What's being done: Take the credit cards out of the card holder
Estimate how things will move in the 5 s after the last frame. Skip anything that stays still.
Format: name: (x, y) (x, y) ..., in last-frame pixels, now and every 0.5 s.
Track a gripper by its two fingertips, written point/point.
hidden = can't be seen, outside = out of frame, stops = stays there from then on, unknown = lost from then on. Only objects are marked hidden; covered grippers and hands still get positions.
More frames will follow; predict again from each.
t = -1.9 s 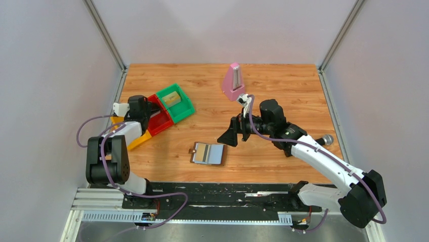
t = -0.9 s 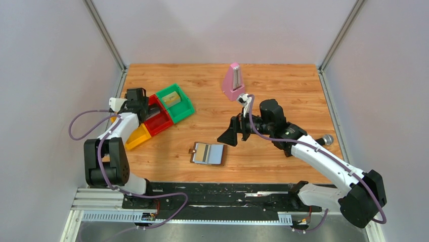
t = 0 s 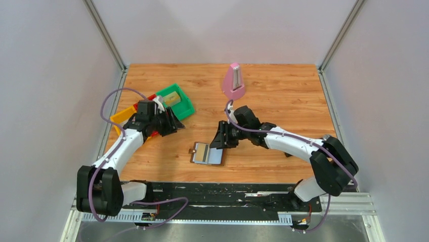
first gold credit card: (202, 152) (202, 153) (203, 153) (204, 152) (204, 152) (205, 153) (206, 153) (208, 154) (211, 154) (217, 152) (223, 139)
robot's left gripper: (176, 131)/(184, 126) (186, 144)/(193, 142) (192, 149)/(197, 147) (197, 151)/(200, 150) (198, 151)/(199, 150) (198, 151)/(199, 151) (198, 152)/(199, 151) (199, 152)/(199, 152) (198, 152)/(199, 151) (195, 151)/(198, 150) (194, 137)/(199, 135)
robot's right gripper: (211, 146)/(215, 147) (207, 148)/(210, 148) (206, 151)/(209, 152) (207, 151)/(210, 151) (209, 151)/(210, 151) (209, 151)/(209, 151) (212, 152)/(212, 152) (215, 152)/(215, 152) (219, 152)/(219, 152) (224, 150)/(224, 150) (227, 137)/(227, 137)

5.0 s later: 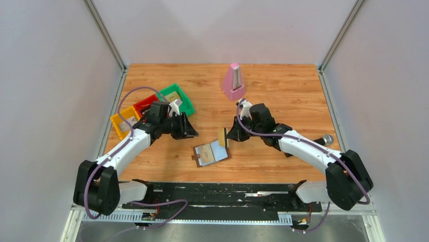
first gold credit card: (223, 138) (213, 132) (212, 134) (211, 135) (210, 136) (210, 138) (209, 136) (207, 130) (207, 125) (208, 129) (210, 139)
robot's left gripper: (194, 136)/(199, 135) (194, 131)/(200, 129) (197, 134)/(203, 131) (201, 138)/(204, 134) (204, 134)/(204, 134) (203, 138)/(203, 138) (203, 138)/(203, 138) (201, 131)/(201, 131) (200, 126)/(200, 126) (201, 130)/(201, 129) (200, 126)/(203, 127)
robot's right gripper: (227, 136)/(227, 136) (220, 135)/(220, 135) (217, 136)/(217, 136) (215, 137)/(215, 137) (214, 142)/(214, 140) (218, 144)/(221, 136) (222, 125)/(228, 119) (216, 130)/(222, 130) (209, 131)/(214, 133) (210, 132)/(210, 132) (215, 143)/(215, 143)

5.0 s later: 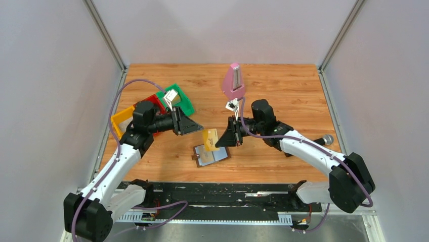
first gold credit card: (210, 140) (211, 146) (210, 148) (208, 146) (197, 125) (185, 108) (175, 100) (171, 97) stops
robot's left gripper: (200, 127)/(203, 127) (200, 135)/(203, 136) (201, 138)/(203, 139) (203, 139)/(203, 139) (198, 121)/(198, 121) (173, 104)/(173, 104) (166, 98)/(166, 98) stops
robot's right gripper: (215, 144)/(215, 144) (217, 152)/(217, 152) (214, 152)/(214, 152) (213, 152)/(214, 149) (218, 139)/(226, 129) (230, 133)/(243, 126) stops

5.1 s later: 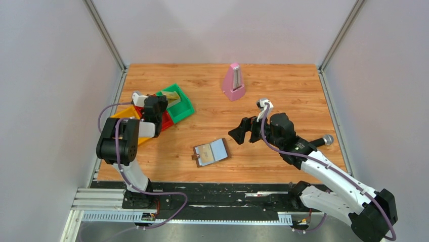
robot's left gripper: (164, 96)/(164, 96) (164, 95)/(165, 94) (164, 95)/(166, 92) (163, 96)/(165, 92) (160, 96)/(163, 90) (160, 87)/(164, 82) (179, 125)/(184, 123) (181, 135)/(187, 133) (181, 138)/(187, 135) stops
robot's right gripper: (229, 132)/(244, 126) (230, 131)/(245, 125) (230, 132)/(245, 125) (230, 131)/(245, 125) (230, 131)/(245, 125) (229, 133)/(241, 130) (219, 147)/(228, 146) (203, 152)/(215, 149) (203, 156)/(216, 151) stops

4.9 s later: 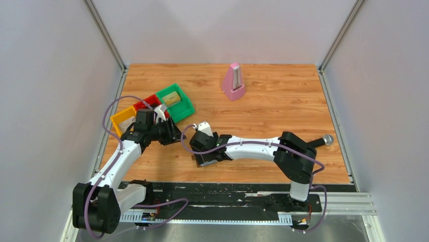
robot's left gripper: (181, 140)/(186, 137) (181, 142)/(186, 139) (181, 142)/(187, 139) (187, 143)/(191, 141) (196, 147)/(198, 146) (201, 149)/(203, 148) (207, 149)/(208, 148) (212, 149)/(214, 148) (209, 151)/(211, 150) stops
robot's right gripper: (201, 158)/(214, 152) (201, 160)/(214, 154) (202, 159)/(212, 154) (204, 158)/(213, 155) (203, 158)/(212, 156) (201, 158)/(211, 156) (206, 152)/(217, 151) (213, 147)/(221, 146) (217, 146)/(221, 146) (219, 150)/(222, 149) (221, 153)/(223, 153)

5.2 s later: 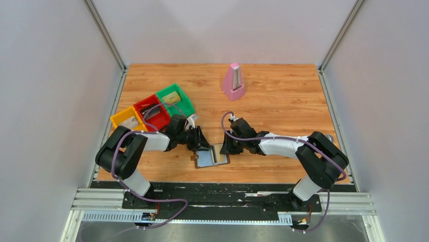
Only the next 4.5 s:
second gold credit card: (219, 154) (219, 153) (219, 153) (219, 153) (217, 153) (213, 150) (210, 146) (207, 141) stops
robot's left gripper: (209, 149)/(212, 148) (210, 148)/(213, 147) (212, 149)/(215, 148) (213, 149)/(213, 149) (211, 149)/(211, 149) (205, 148)/(205, 148) (202, 144)/(202, 144) (201, 137)/(201, 137) (202, 137)/(202, 137) (199, 139)/(202, 137)
robot's right gripper: (221, 152)/(223, 152) (221, 153)/(223, 153) (221, 153)/(223, 153) (221, 152)/(223, 152) (222, 152)/(224, 152) (222, 151)/(224, 151) (218, 144)/(222, 141) (209, 157)/(214, 146) (209, 149)/(211, 145) (211, 144)/(211, 144)

